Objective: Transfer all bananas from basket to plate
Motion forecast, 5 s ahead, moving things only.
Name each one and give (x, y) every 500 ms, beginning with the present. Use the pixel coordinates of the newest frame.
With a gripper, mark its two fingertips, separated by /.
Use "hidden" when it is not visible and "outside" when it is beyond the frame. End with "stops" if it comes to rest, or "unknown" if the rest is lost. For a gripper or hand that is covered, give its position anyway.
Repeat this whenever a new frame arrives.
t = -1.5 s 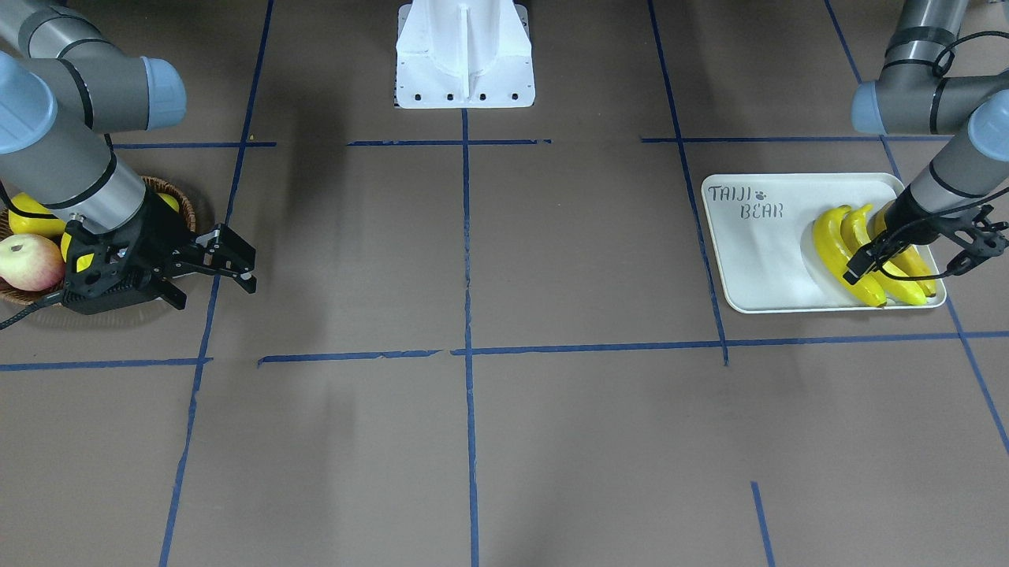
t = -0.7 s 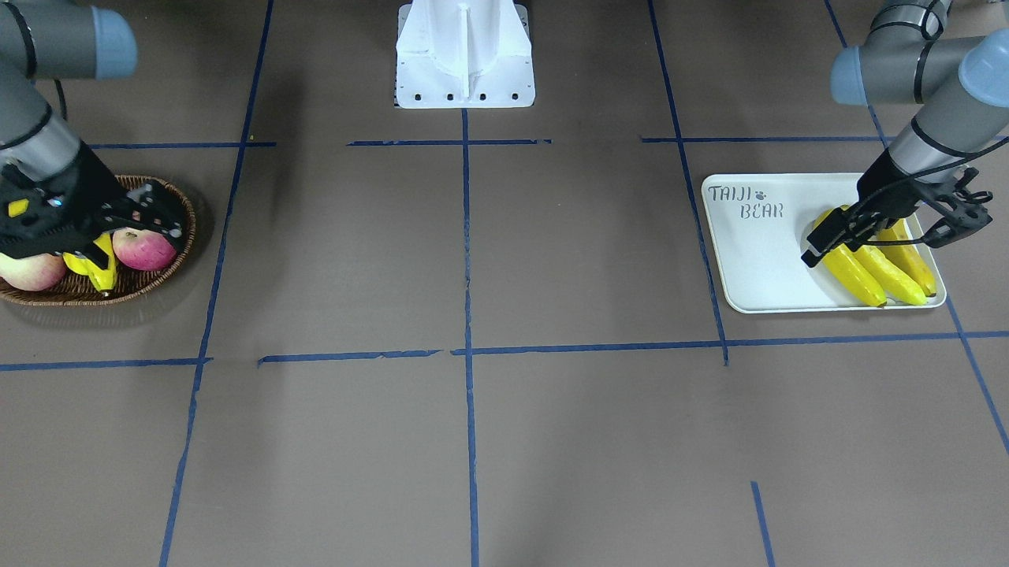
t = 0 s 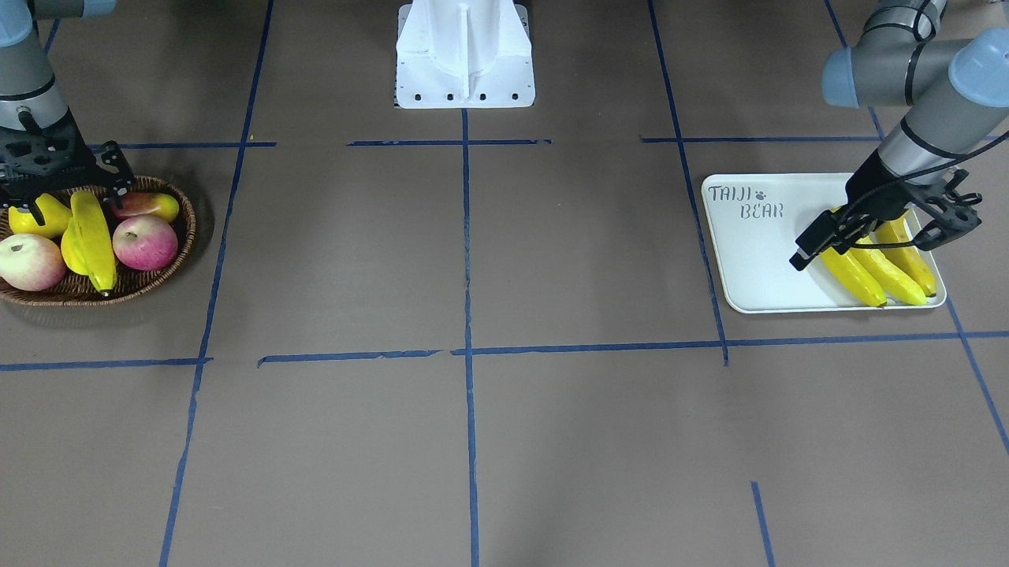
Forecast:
yellow banana: (93, 241) (93, 241) (93, 241) (93, 241) (92, 242) (92, 242) (93, 242) (101, 241) (114, 242) (127, 243) (242, 282)
robot's left gripper: (834, 253)/(795, 267) (833, 254)/(794, 268) (833, 254)/(794, 269) (833, 255)/(795, 269) (833, 255)/(795, 269) (834, 255)/(795, 270) (834, 255)/(795, 270) (834, 255)/(795, 270) (829, 256)/(791, 270) (797, 257)/(759, 269) (732, 242)/(695, 244)
robot's right gripper: (118, 207)/(46, 221) (113, 193)/(45, 207) (106, 192)/(49, 205) (101, 195)/(51, 207) (99, 198)/(56, 209) (93, 199)/(60, 210) (92, 200)/(63, 210) (85, 198)/(61, 206) (71, 185)/(43, 194) (137, 193)/(110, 202) (262, 232)/(237, 240)

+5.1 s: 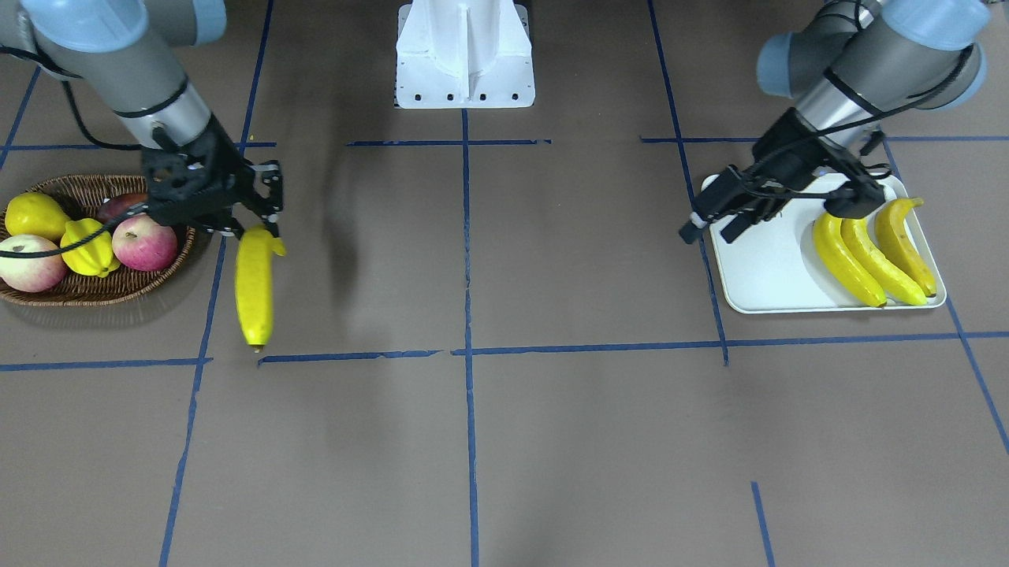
yellow banana: (255, 287) (340, 267) (406, 248) (433, 230) (461, 212) (468, 207) (468, 205) (467, 204) (481, 209) (515, 222) (627, 252)
robot's left gripper: (722, 241)/(684, 240) (638, 230)/(597, 224) (572, 225)/(527, 216) (515, 224)/(467, 214) (494, 226)/(445, 218) (483, 226)/(439, 220) (474, 226)/(439, 222) (465, 229)/(446, 227) (469, 232)/(453, 230) (512, 250)/(498, 250) (628, 279)/(617, 284)
robot's right gripper: (275, 234)/(250, 242) (360, 228)/(339, 238) (437, 195)/(417, 207) (473, 170)/(454, 184) (483, 160)/(464, 175) (484, 158)/(465, 173) (484, 159)/(465, 173) (485, 157)/(465, 172) (482, 150)/(444, 178) (430, 167)/(375, 199) (344, 222)/(281, 244)

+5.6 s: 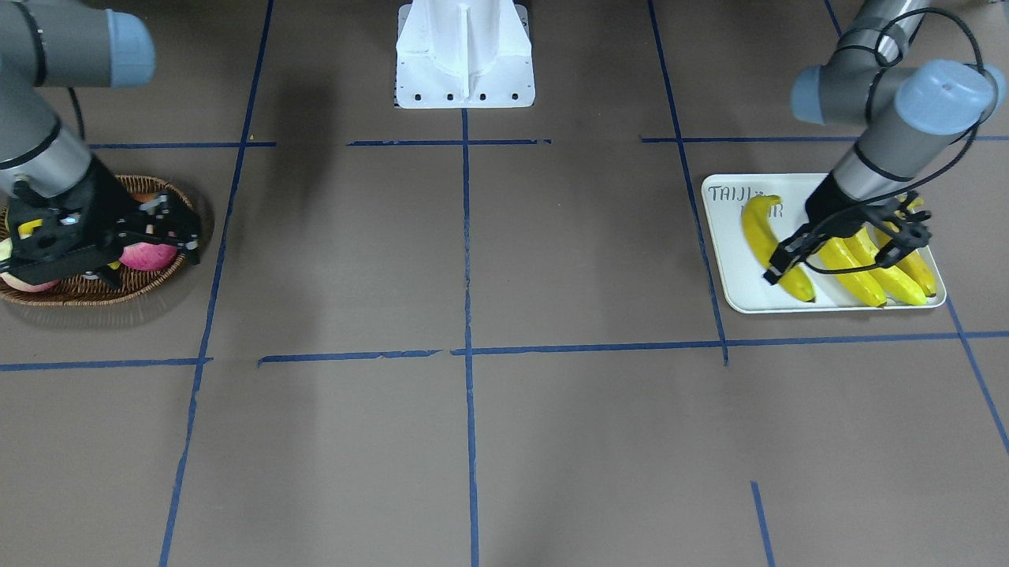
yellow banana: (771, 247) (816, 236) (822, 241) (822, 249) (815, 257) stops
robot's left gripper: (777, 275)/(766, 281) (830, 259)/(819, 266) (826, 265)/(816, 274) (834, 273)/(824, 282) (855, 261)/(827, 285) (946, 252)/(905, 268) outside/(993, 231) outside outside outside outside
robot's right gripper: (197, 260)/(125, 282) (158, 257)/(86, 282) (156, 257)/(85, 283) (156, 257)/(84, 283) (142, 257)/(69, 282) (59, 251)/outside outside outside outside stops

